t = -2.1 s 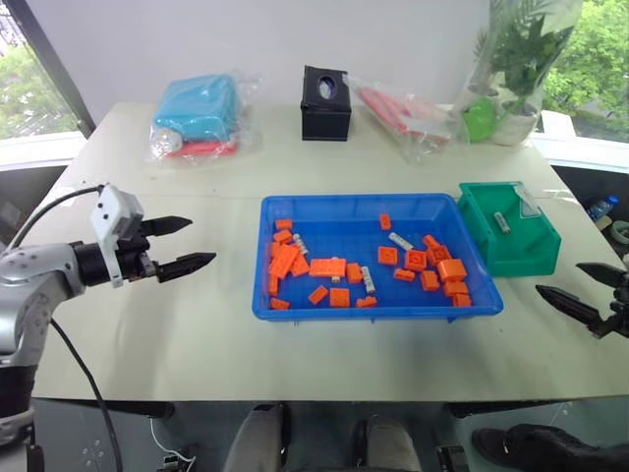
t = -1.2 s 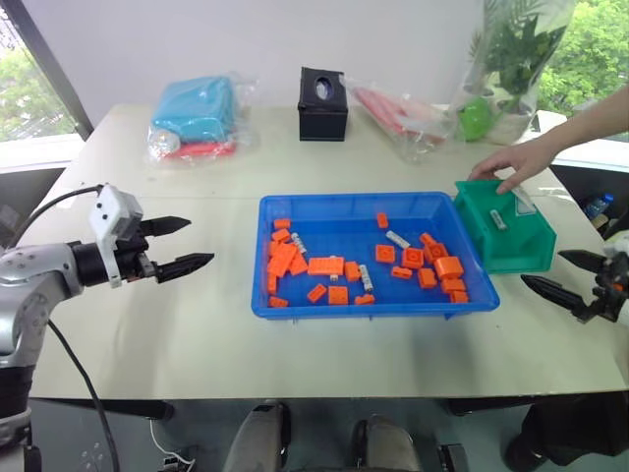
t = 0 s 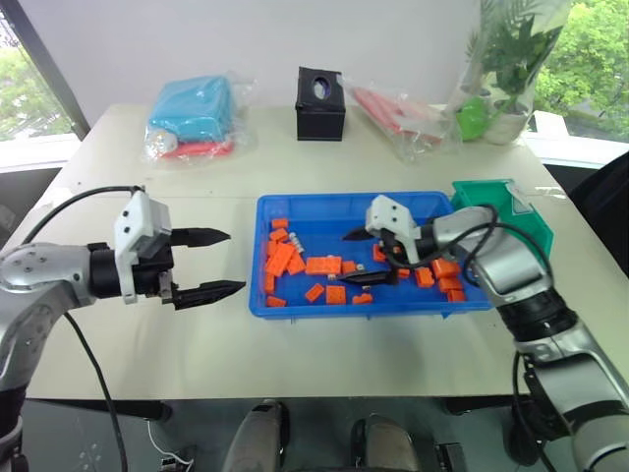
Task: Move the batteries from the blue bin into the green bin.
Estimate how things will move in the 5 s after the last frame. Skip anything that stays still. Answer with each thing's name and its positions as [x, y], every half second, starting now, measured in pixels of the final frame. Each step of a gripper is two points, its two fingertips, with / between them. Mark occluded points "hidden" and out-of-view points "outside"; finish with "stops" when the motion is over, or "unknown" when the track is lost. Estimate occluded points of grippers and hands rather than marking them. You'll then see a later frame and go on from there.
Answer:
long orange brick: [323, 265] [319, 263] [324, 251] [360, 219] [375, 235] [379, 234] hidden hidden hidden [371, 233] [370, 233]
white battery: [296, 243] [293, 242] [292, 241] [292, 240] [287, 240] [286, 240] [281, 239] [285, 239] [323, 231] [473, 184] [467, 231]
white battery: [331, 267] [330, 268] [329, 268] [329, 266] [324, 266] stops
white battery: [363, 276] [359, 275] [356, 274] [356, 273] [352, 272] [352, 272] [346, 270] stops
blue bin: [365, 255] [361, 253] [358, 252] [358, 252] [353, 251] [352, 250] stops
left gripper: [231, 237]/[247, 283] [230, 236]/[246, 283] [231, 233]/[248, 280] [234, 226]/[252, 272] [233, 221]/[251, 265] [228, 216]/[249, 261] [224, 217]/[245, 261] [223, 218]/[245, 262] [228, 215]/[249, 261] [245, 210]/[265, 254] [262, 206]/[280, 252]
right gripper: [341, 239]/[335, 277] [325, 245]/[320, 273] [327, 243]/[320, 261] [365, 206]/[353, 225] [357, 203]/[337, 228] [295, 210]/[277, 234] [290, 217]/[277, 240] [288, 227]/[282, 247] [319, 226]/[323, 241] [474, 183]/[468, 190] [486, 193]/[461, 203]

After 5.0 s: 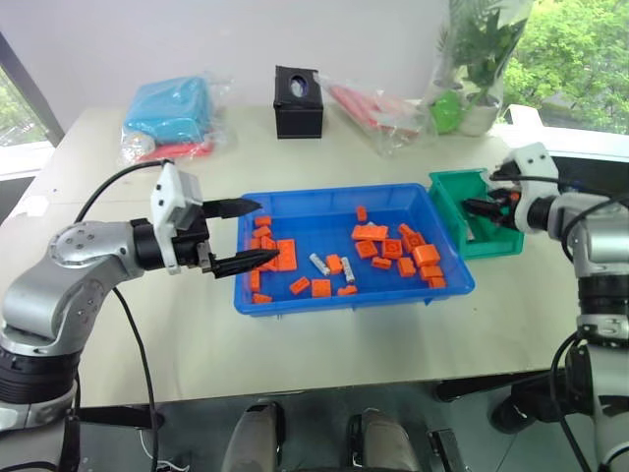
white battery: [319, 265] [321, 265] [320, 265] [321, 263] [382, 228] [473, 191] [475, 214] [478, 221] stops
white battery: [347, 269] [350, 270] [348, 270] [357, 271] [364, 271] [364, 270] [368, 270] [371, 271] [371, 271] [378, 274] [388, 284]
right gripper: [486, 193]/[461, 203] [348, 220]/[333, 240] [328, 244]/[313, 264] [322, 251]/[309, 267] [381, 223]/[373, 231] [448, 195]/[440, 202] [392, 237]/[384, 246] [367, 268]/[359, 275] [358, 265]/[349, 272] [374, 261]/[367, 267] [399, 263]/[391, 271]

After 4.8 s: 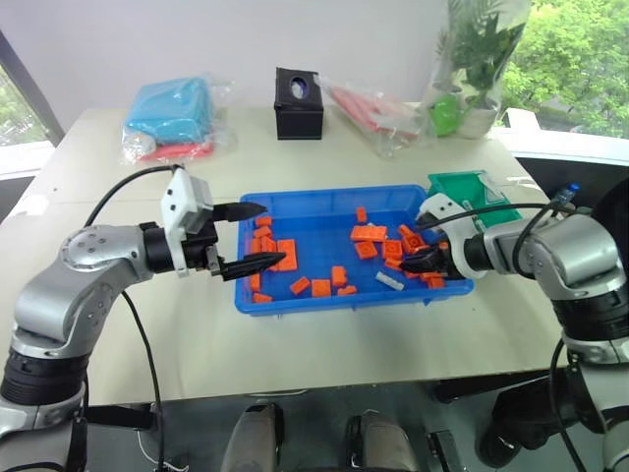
white battery: [389, 281] [385, 288] [389, 296] [395, 299] [383, 299] [376, 284] [366, 223] [479, 206] hidden hidden hidden
white battery: [377, 231] [378, 231] [380, 235] [381, 236] hidden [385, 239] stops
left gripper: [267, 208]/[287, 254] [270, 208]/[289, 254] [265, 214]/[287, 259] [267, 224]/[291, 267] [268, 223]/[293, 268] [267, 210]/[290, 255] [270, 200]/[291, 243] [284, 203]/[302, 247] [285, 206]/[301, 251] [279, 204]/[298, 248] [273, 202]/[294, 246]
right gripper: [406, 257]/[399, 265] [389, 272]/[379, 281] [385, 264]/[376, 296] [394, 263]/[404, 298] [391, 273]/[381, 304] [374, 277]/[374, 289] [366, 217]/[361, 228] [475, 201]/[471, 212] [428, 195]/[403, 213] [412, 205]/[392, 222] [396, 214]/[381, 231]

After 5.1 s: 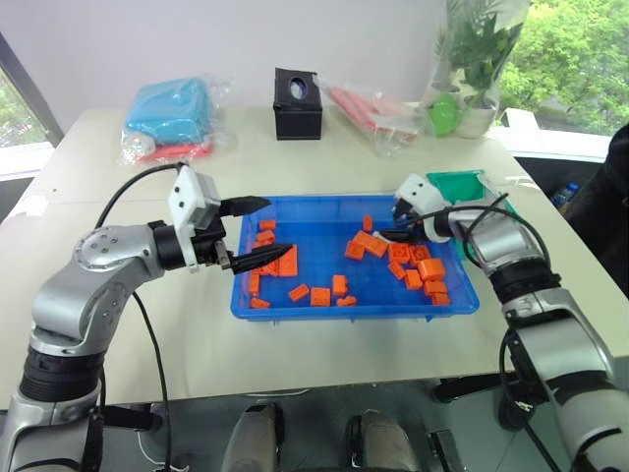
right gripper: [393, 216]/[379, 233] [392, 217]/[378, 234] [390, 225]/[374, 245] [391, 227]/[378, 242] [390, 230]/[380, 240] [390, 231]/[382, 239] [393, 230]/[385, 236] [403, 223]/[388, 243] stops

